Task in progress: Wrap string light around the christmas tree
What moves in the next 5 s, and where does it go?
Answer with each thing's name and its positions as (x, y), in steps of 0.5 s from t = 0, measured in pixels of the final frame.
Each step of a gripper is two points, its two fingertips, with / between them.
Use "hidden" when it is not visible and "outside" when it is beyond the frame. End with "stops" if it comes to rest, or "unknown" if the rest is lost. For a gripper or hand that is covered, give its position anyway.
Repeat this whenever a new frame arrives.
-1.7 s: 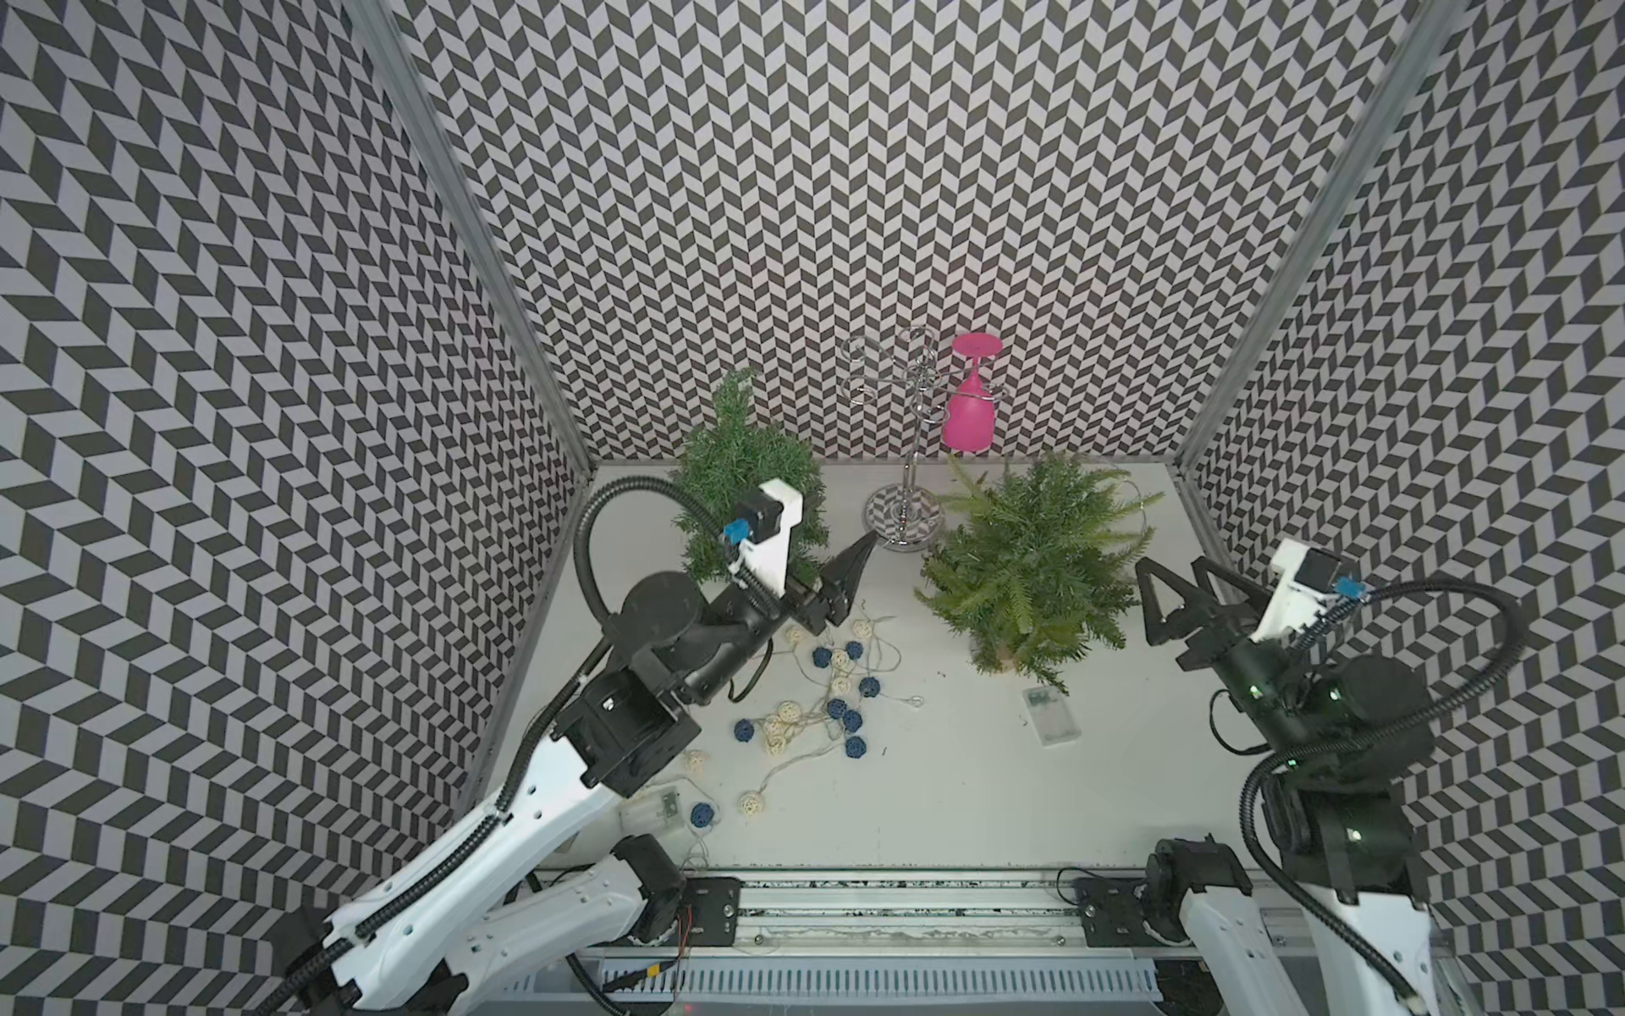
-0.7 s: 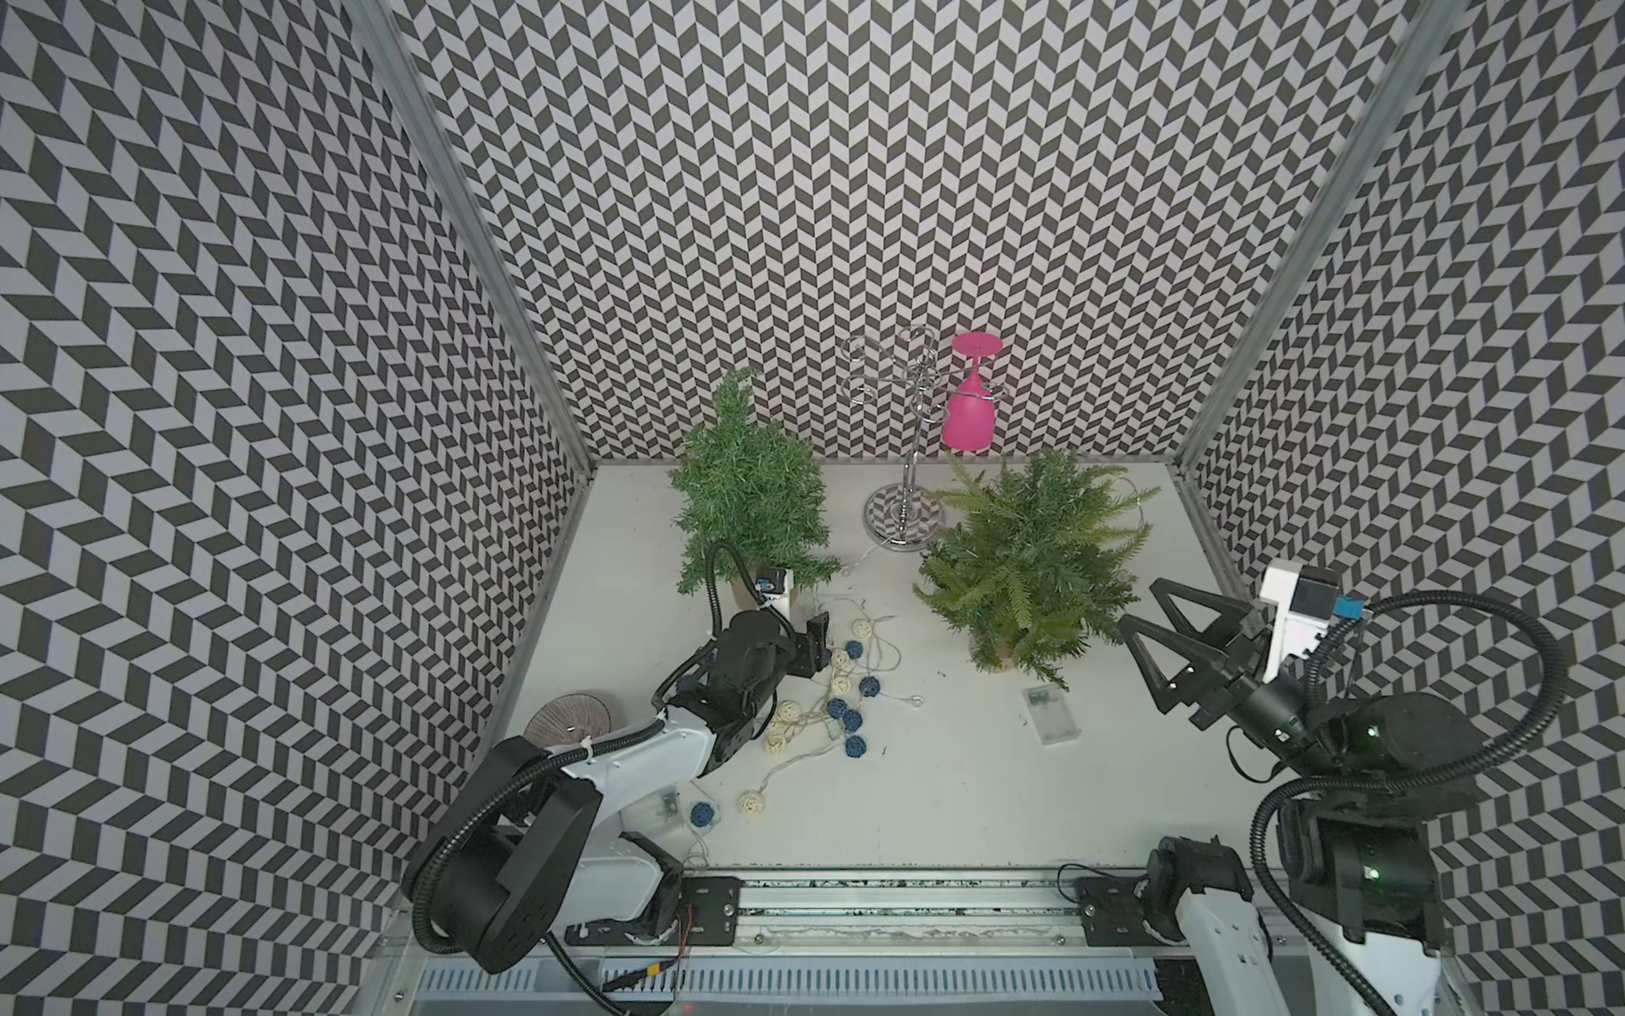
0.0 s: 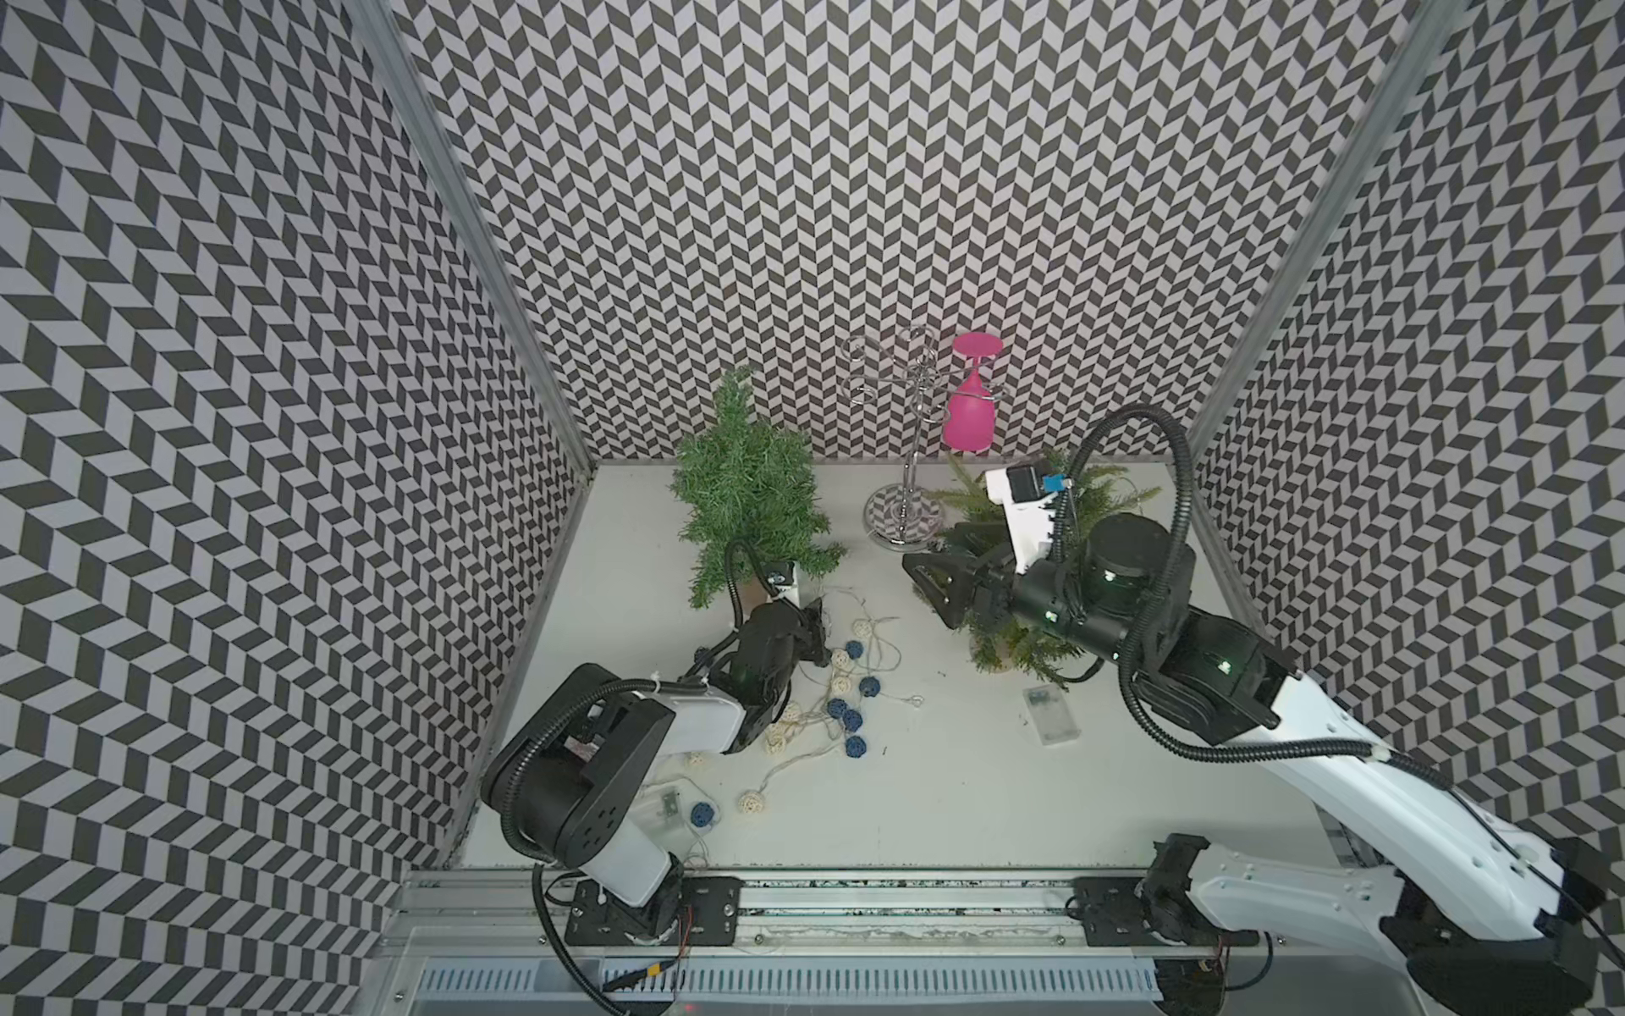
thin clear wire string light: (833, 605) (833, 605) (833, 605) (840, 605) (860, 601) (884, 595) (901, 615) (917, 627) (932, 630) stops
left gripper: (807, 605)/(823, 597) (811, 610)/(828, 602) (816, 609)/(828, 605) (821, 613)/(826, 611) (840, 605)/(846, 604) (870, 583)/(875, 585) (888, 601)/(891, 606) (894, 615)/(896, 620) (901, 620)/(904, 627) stops
right gripper: (901, 561)/(934, 536) (961, 598)/(998, 561) (1005, 613)/(1043, 573) (996, 622)/(1041, 583) (996, 639)/(1041, 600) (993, 659)/(1037, 623) (956, 693)/(997, 650) (937, 711)/(972, 665) (924, 726)/(962, 686) (922, 704)/(955, 668) (923, 688)/(943, 676)

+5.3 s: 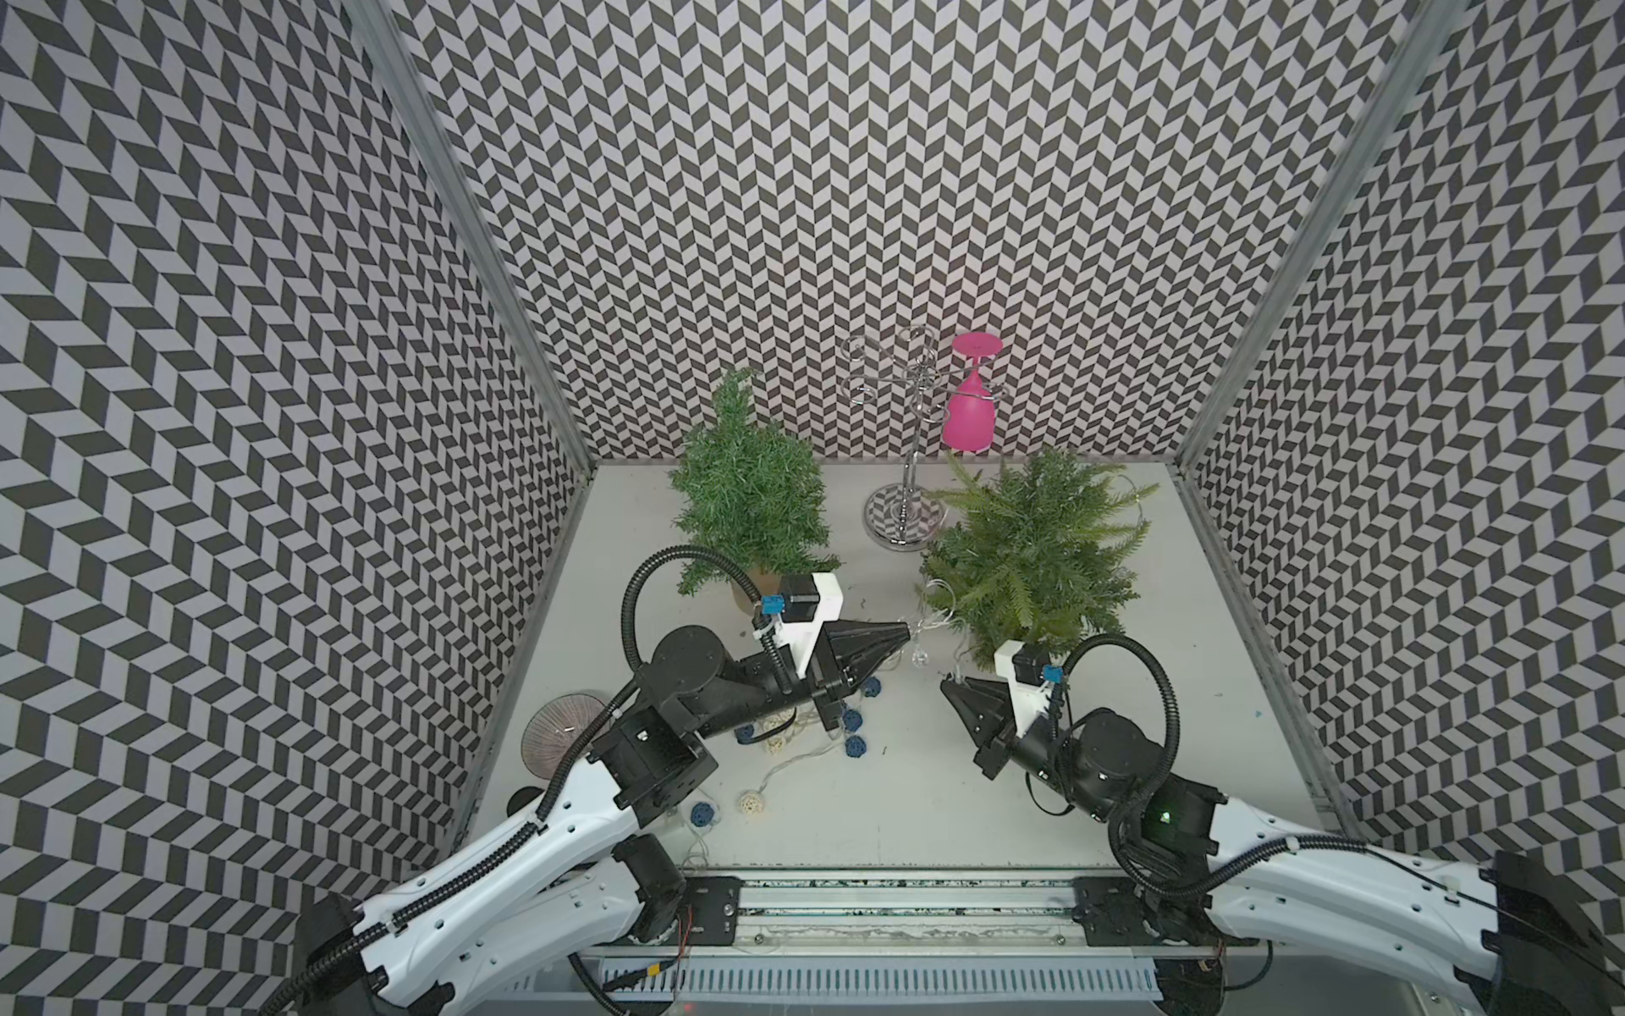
thin clear wire string light: (939, 635) (978, 633) (1003, 620) (1032, 613) (1049, 599) (1062, 590) (1059, 584) (1056, 582) (1064, 571) stops
left gripper: (906, 625)/(909, 632) (937, 627)/(939, 634) (949, 615)/(952, 622) (985, 617)/(987, 622) (1004, 611)/(1006, 618) (1019, 608)/(1022, 614) (1015, 602)/(1030, 618) (1002, 584)/(1027, 588) (1057, 536)/(1077, 552) (1059, 518)/(1075, 536) (1046, 521)/(1061, 538)
right gripper: (939, 683)/(947, 678) (1002, 683)/(1010, 678) (1042, 664)/(1050, 659) (1099, 630)/(1106, 625) (1125, 592)/(1134, 587) (1134, 562)/(1145, 559) (1131, 530)/(1142, 526) (1137, 512)/(1147, 509) (1173, 506)/(1181, 502) (1183, 493)/(1190, 488) (1151, 472)/(1159, 467)

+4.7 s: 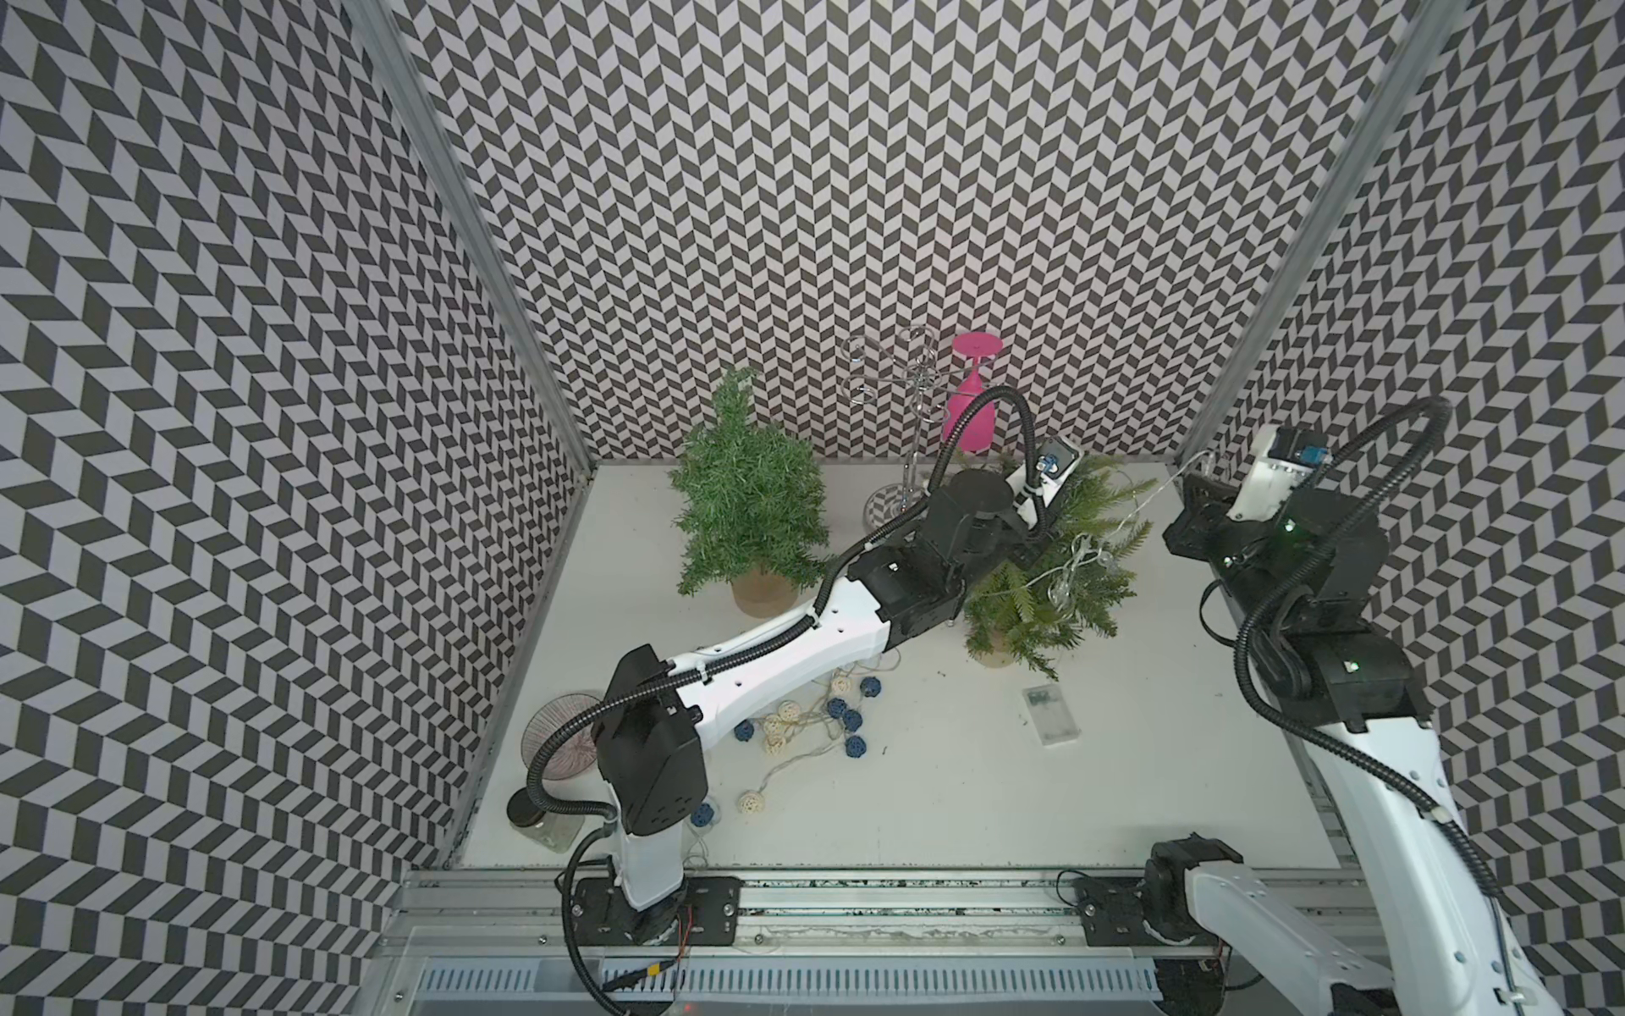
thin clear wire string light: (1079, 554) (1057, 566) (1038, 577) (1036, 579) (1036, 579) (1041, 574) (1044, 569) (1042, 564) (1033, 564) stops
left gripper: (1054, 518)/(1069, 536) (1041, 522)/(1056, 540) (1027, 516)/(1042, 531) (1005, 469)/(1022, 467) (1000, 441)/(1014, 442) (1000, 439)/(1016, 442) (1006, 470)/(1021, 478) (1002, 478)/(1015, 485) (996, 478)/(1009, 483) (995, 465)/(1010, 464) (997, 458)/(1013, 456)
right gripper: (1178, 478)/(1186, 472) (1133, 468)/(1141, 463) (1095, 460)/(1102, 455) (1084, 464)/(1091, 459) (1078, 465)/(1085, 460) (1094, 424)/(1102, 419) (1097, 406)/(1107, 399) (1091, 448)/(1109, 431) (1138, 496)/(1141, 478) (1121, 512)/(1136, 498) (1104, 521)/(1116, 494)

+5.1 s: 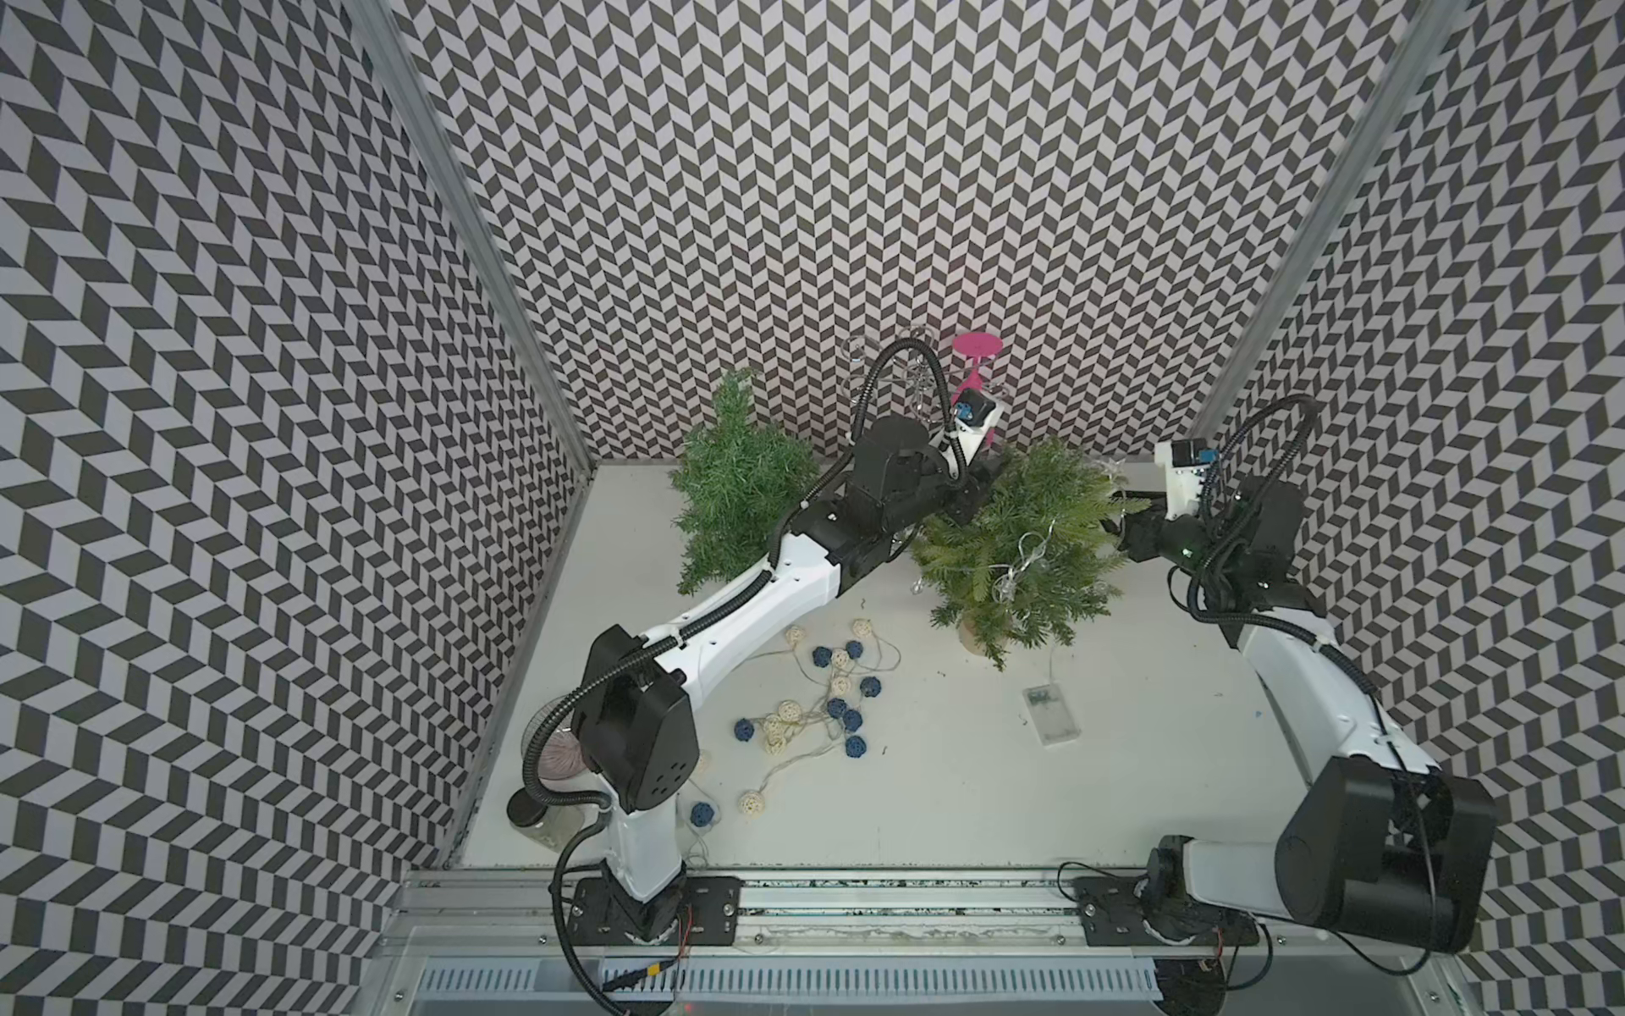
left gripper: (998, 457)/(1013, 455) (998, 455)/(1011, 452) (996, 455)/(1007, 454) (997, 458)/(1007, 458) (998, 457)/(1008, 457) (991, 435)/(1000, 437) (983, 408)/(992, 414) (1016, 440)/(1027, 448) (1036, 427)/(1047, 440) (1023, 405)/(1035, 419) (1016, 403)/(1028, 415)
right gripper: (1102, 523)/(1112, 493) (1112, 513)/(1117, 485) (1103, 453)/(1112, 438) (1102, 406)/(1111, 398) (1084, 390)/(1093, 382) (1059, 390)/(1069, 383) (1050, 396)/(1060, 388) (1045, 403)/(1055, 396) (1044, 408)/(1054, 400) (1042, 414)/(1059, 398) (1045, 421)/(1076, 396)

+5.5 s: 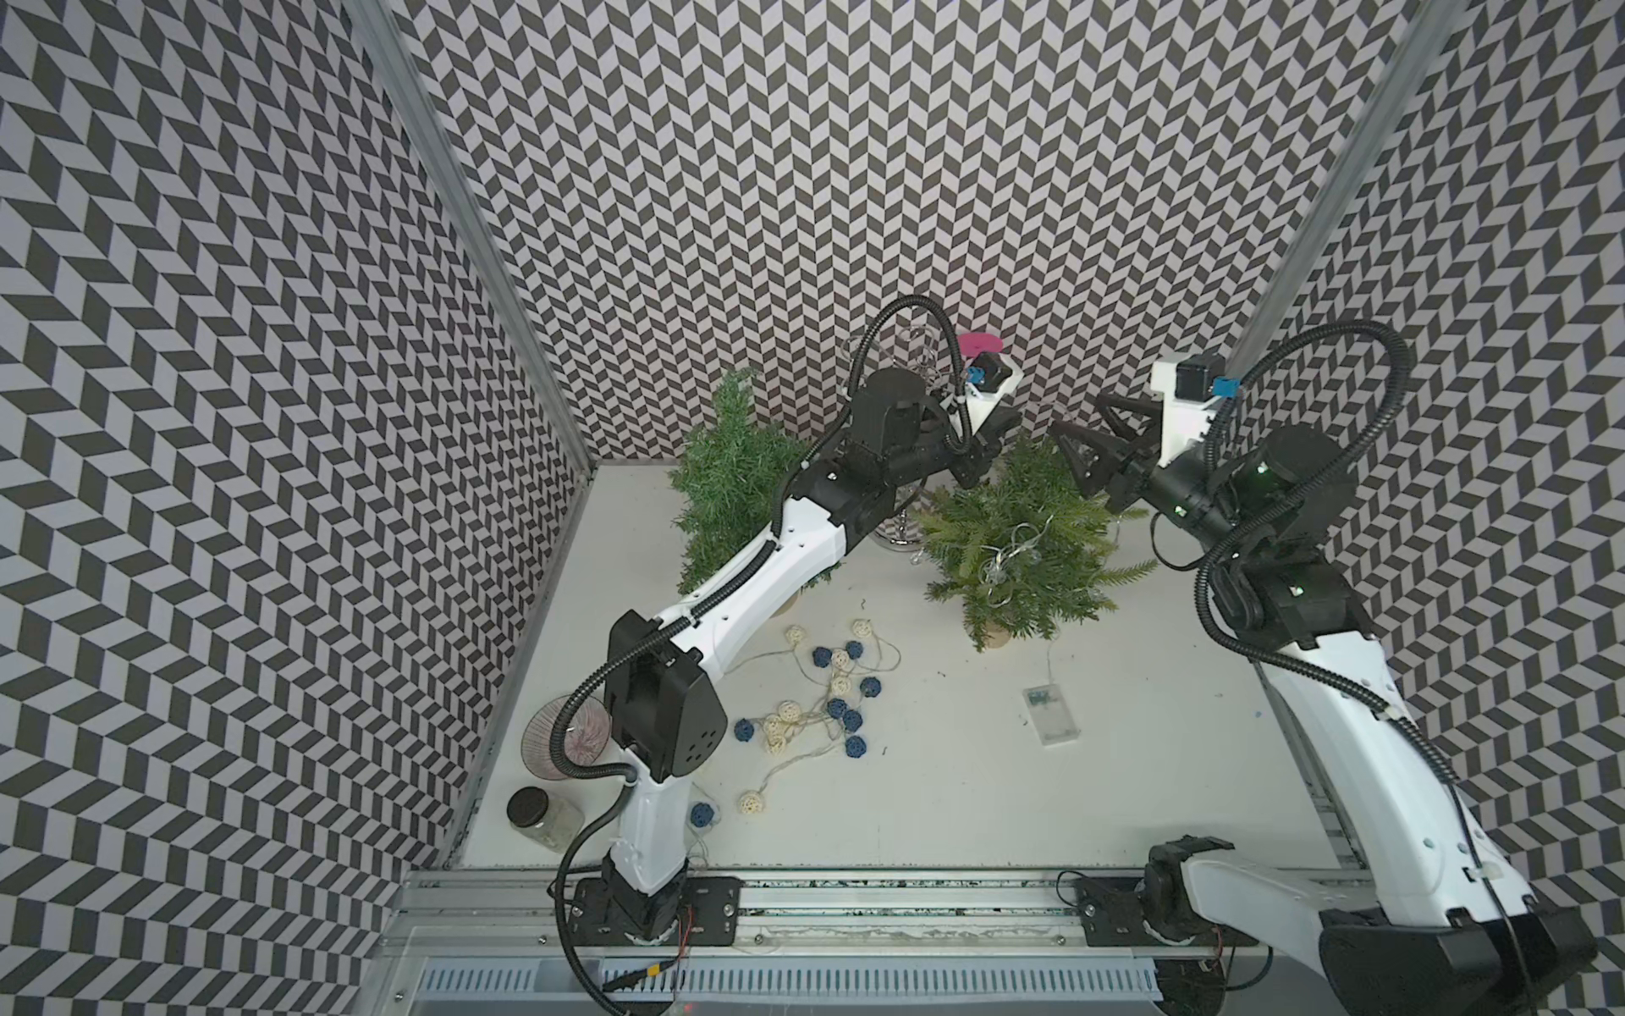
thin clear wire string light: (1016, 546) (1022, 546) (1030, 546) (1040, 548) (1045, 552) (1049, 557) (1055, 556) stops
left gripper: (1013, 406)/(1023, 417) (1004, 422)/(1011, 429) (1005, 434)/(1013, 443) (1003, 455)/(1017, 462) (974, 470)/(997, 468) (945, 486)/(977, 475) (894, 552)/(928, 536) (826, 650)/(857, 634) (773, 668)/(811, 662) (754, 693)/(797, 694) (766, 711)/(801, 708)
right gripper: (1051, 427)/(1097, 396) (1045, 442)/(1089, 426) (1041, 456)/(1083, 443) (1050, 460)/(1096, 442) (1063, 474)/(1115, 452) (1076, 489)/(1134, 461) (1001, 582)/(1055, 538) (867, 723)/(910, 659) (842, 720)/(880, 669) (837, 739)/(861, 695) (837, 728)/(851, 703)

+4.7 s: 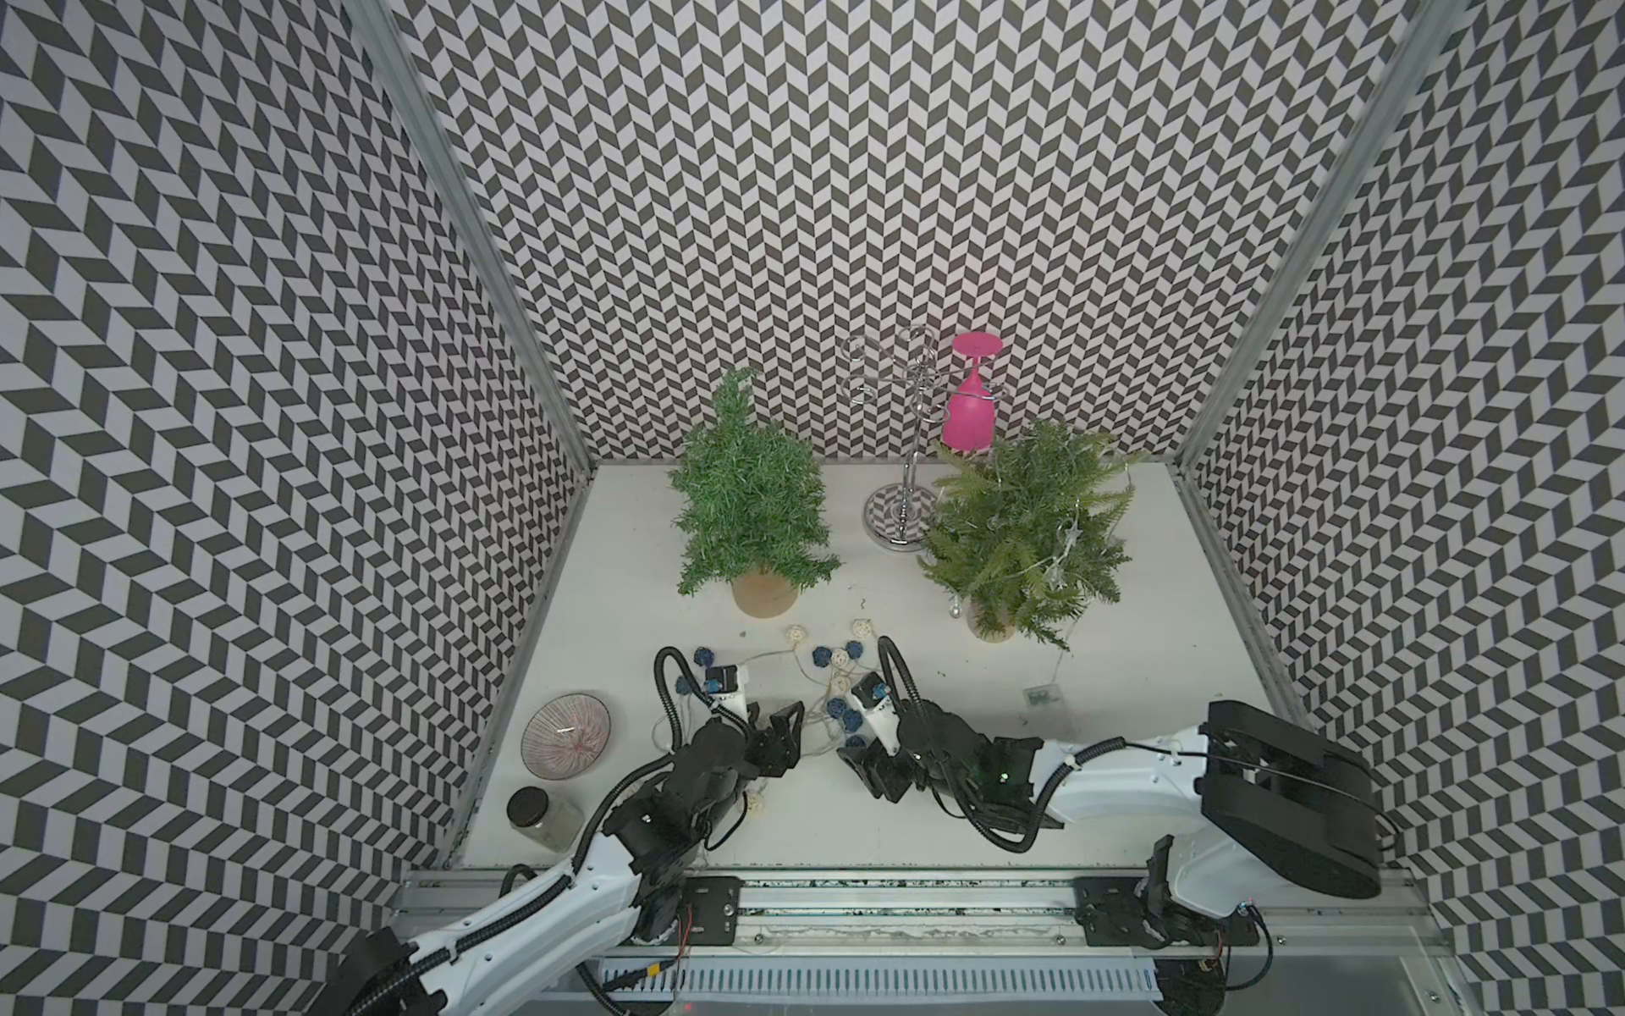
left gripper: (757, 704)/(802, 706) (770, 714)/(801, 709) (786, 721)/(815, 717) (797, 718)/(816, 717) (807, 683)/(815, 684) (823, 649)/(830, 652) (827, 647)/(839, 653) (786, 643)/(833, 657) (764, 685)/(794, 676) (758, 715)/(788, 713) (735, 739)/(768, 737)
right gripper: (840, 752)/(858, 709) (837, 718)/(850, 700) (859, 709)/(879, 687) (871, 712)/(891, 690) (859, 719)/(879, 697) (837, 707)/(857, 683) (830, 684)/(842, 667) (849, 684)/(857, 677) (863, 702)/(870, 695) (856, 722)/(864, 711) (866, 725)/(873, 715)

